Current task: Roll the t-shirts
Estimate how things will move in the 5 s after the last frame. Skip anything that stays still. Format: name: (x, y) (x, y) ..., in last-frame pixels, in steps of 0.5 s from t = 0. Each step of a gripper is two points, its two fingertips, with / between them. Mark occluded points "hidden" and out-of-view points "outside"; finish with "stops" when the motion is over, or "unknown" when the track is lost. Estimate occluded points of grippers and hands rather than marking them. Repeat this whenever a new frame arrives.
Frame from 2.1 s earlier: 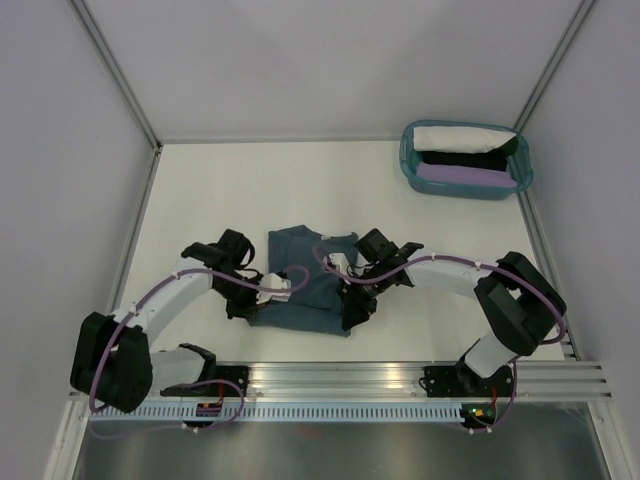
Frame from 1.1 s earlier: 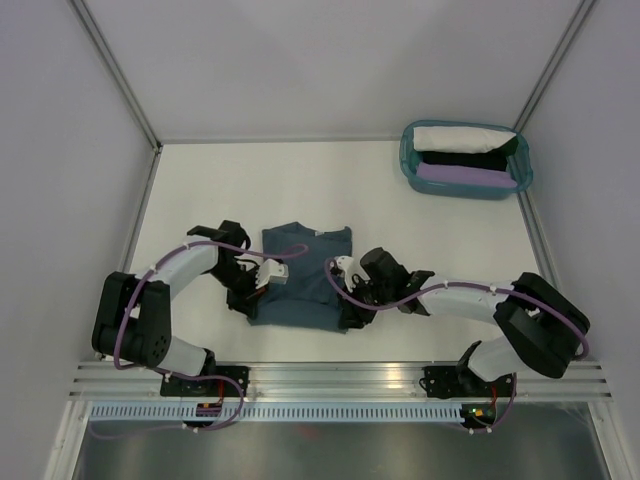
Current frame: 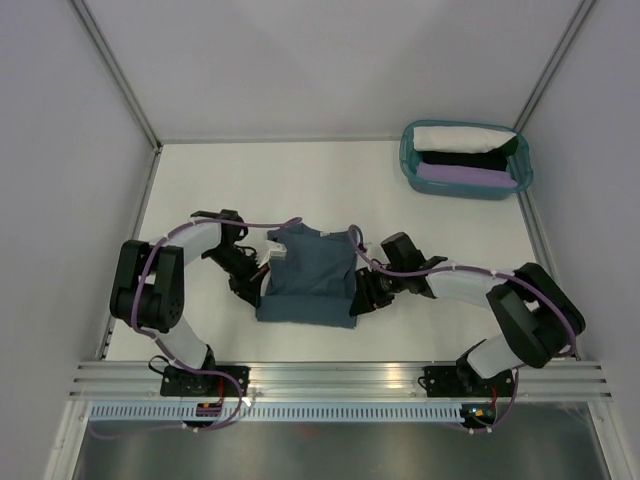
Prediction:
blue-grey t-shirt: (310, 277) (311, 275) (310, 273) (310, 270) (309, 265) (312, 264) (307, 277) (300, 290) stops
robot's left gripper: (259, 305)/(259, 305) (260, 303)/(260, 303) (259, 301)/(259, 301) (255, 279)/(258, 288) (254, 278)/(258, 299) (258, 281)/(261, 305) (258, 301)/(258, 301) (250, 314)/(250, 314) (253, 312)/(253, 312) (253, 315)/(253, 315) (252, 320)/(252, 322)
robot's right gripper: (350, 313)/(357, 310) (339, 323)/(347, 297) (347, 327)/(349, 308) (347, 312)/(347, 312) (343, 309)/(343, 309) (340, 309)/(340, 309) (339, 313)/(339, 313) (344, 318)/(346, 313) (339, 322)/(346, 305) (334, 323)/(334, 323) (339, 329)/(339, 329)

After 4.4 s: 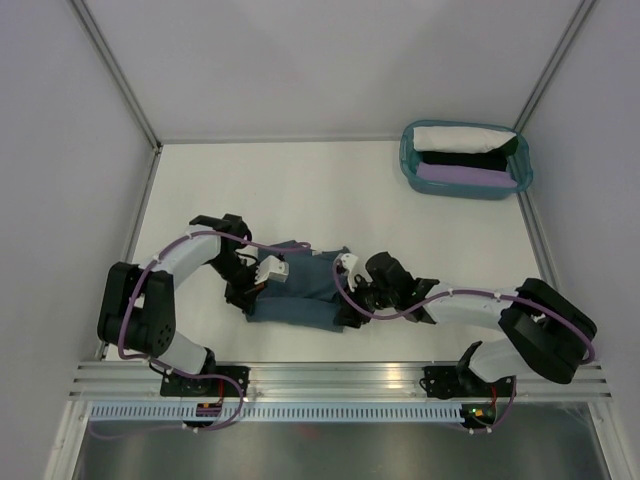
blue-grey t-shirt: (300, 289) (302, 291) (304, 293) (303, 291) (303, 285) (301, 281) (295, 281) (296, 293) (299, 298) stops
robot's left gripper: (253, 312)/(253, 312) (249, 325)/(249, 325) (257, 310)/(258, 311) (257, 306)/(257, 307) (257, 303)/(258, 304) (257, 303)/(258, 305) (254, 277)/(259, 298) (250, 272)/(254, 303) (260, 283)/(260, 313) (257, 312)/(257, 312) (257, 317)/(257, 317)
robot's right gripper: (334, 323)/(338, 315) (336, 336)/(336, 336) (343, 319)/(346, 318) (340, 304)/(353, 285) (343, 334)/(344, 309) (345, 306)/(345, 306) (334, 311)/(334, 311) (327, 333)/(327, 333) (331, 332)/(331, 332) (334, 323)/(338, 311) (328, 337)/(335, 313)

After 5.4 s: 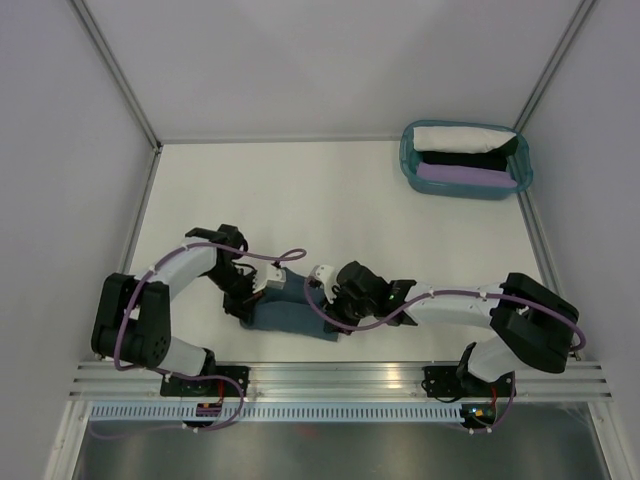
blue-grey t-shirt: (294, 307) (298, 308) (302, 301) (302, 296) (300, 292) (305, 303) (305, 301) (305, 299) (304, 296) (303, 293) (296, 297)
robot's left gripper: (252, 322)/(252, 322) (254, 309)/(255, 321) (264, 304)/(264, 305) (265, 300)/(266, 301) (261, 300)/(261, 301) (256, 308)/(258, 310) (258, 304)/(258, 304) (258, 303)/(258, 303) (257, 302)/(257, 302) (256, 301)/(256, 301) (250, 276)/(257, 286)
robot's right gripper: (326, 328)/(326, 328) (331, 329)/(331, 329) (337, 320)/(338, 320) (345, 307)/(354, 299) (342, 300)/(342, 300) (348, 308)/(348, 308) (347, 296)/(355, 294) (325, 318)/(331, 298) (341, 330)/(342, 309) (343, 307)/(343, 307) (337, 314)/(337, 314)

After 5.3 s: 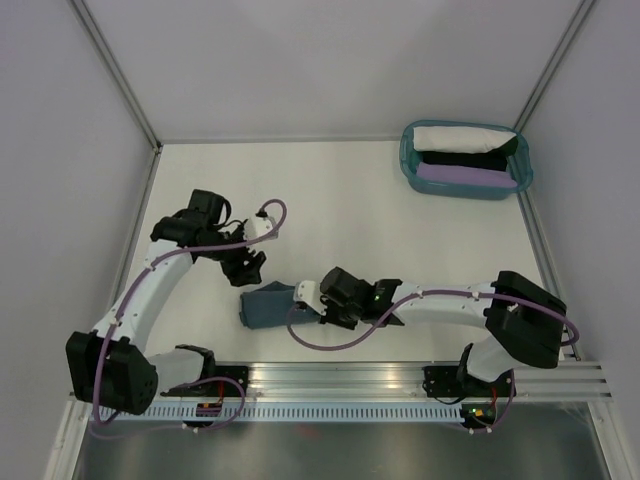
blue-grey t-shirt: (288, 304) (290, 305) (293, 306) (291, 306) (286, 306) (281, 306) (285, 313) (282, 309) (283, 301) (283, 295) (282, 291)
robot's left gripper: (255, 261)/(261, 281) (261, 289)/(258, 323) (262, 291)/(259, 307) (259, 299)/(259, 299) (251, 306)/(251, 306) (248, 306)/(248, 306) (252, 290)/(250, 309) (255, 290)/(255, 298) (256, 290)/(256, 291) (254, 287)/(254, 290) (246, 277)/(246, 279)
robot's right gripper: (333, 318)/(333, 318) (330, 324)/(330, 324) (327, 331)/(327, 331) (331, 327)/(337, 299) (326, 327)/(331, 294) (321, 316)/(322, 310) (323, 336)/(324, 332) (319, 337)/(323, 328) (330, 321)/(340, 305) (325, 306)/(337, 291) (326, 292)/(326, 292)

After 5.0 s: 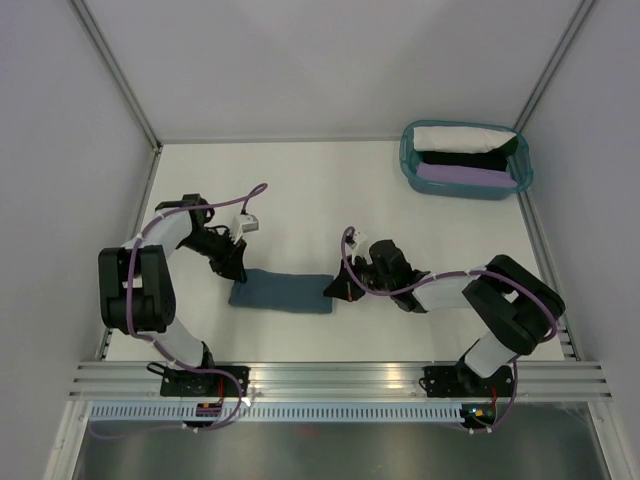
blue-grey t-shirt: (282, 291) (281, 288) (281, 289) (280, 289) (280, 290) (281, 290) (292, 289) (326, 277) (360, 265) (393, 249) (429, 189)
robot's left gripper: (246, 277)/(247, 280) (248, 276)/(248, 276) (247, 272)/(248, 273) (246, 271)/(247, 272) (246, 271)/(247, 271) (240, 263)/(245, 268) (228, 249)/(234, 255) (225, 246)/(232, 252) (224, 244)/(231, 250) stops
robot's right gripper: (326, 292)/(326, 292) (324, 288)/(331, 285) (308, 271)/(324, 245) (280, 304)/(285, 273) (279, 305)/(284, 275) (280, 303)/(284, 275) (294, 296)/(293, 282) (332, 285)/(331, 273) (372, 267)/(371, 256) (394, 248)/(395, 238) (421, 203)/(423, 193)

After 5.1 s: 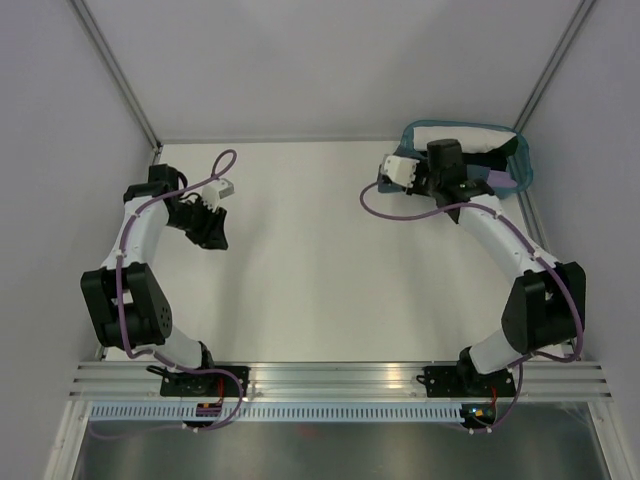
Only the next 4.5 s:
blue-grey t-shirt: (436, 176) (460, 156) (466, 155) (467, 156) (465, 161) stops
robot's right gripper: (430, 181)/(433, 170) (465, 154)/(468, 144) (466, 156)/(466, 146) (462, 171)/(463, 159) (462, 170)/(468, 141) (451, 166)/(458, 135) (451, 177)/(457, 148) (451, 181)/(457, 152) (449, 180)/(457, 150) (461, 142)/(461, 142)

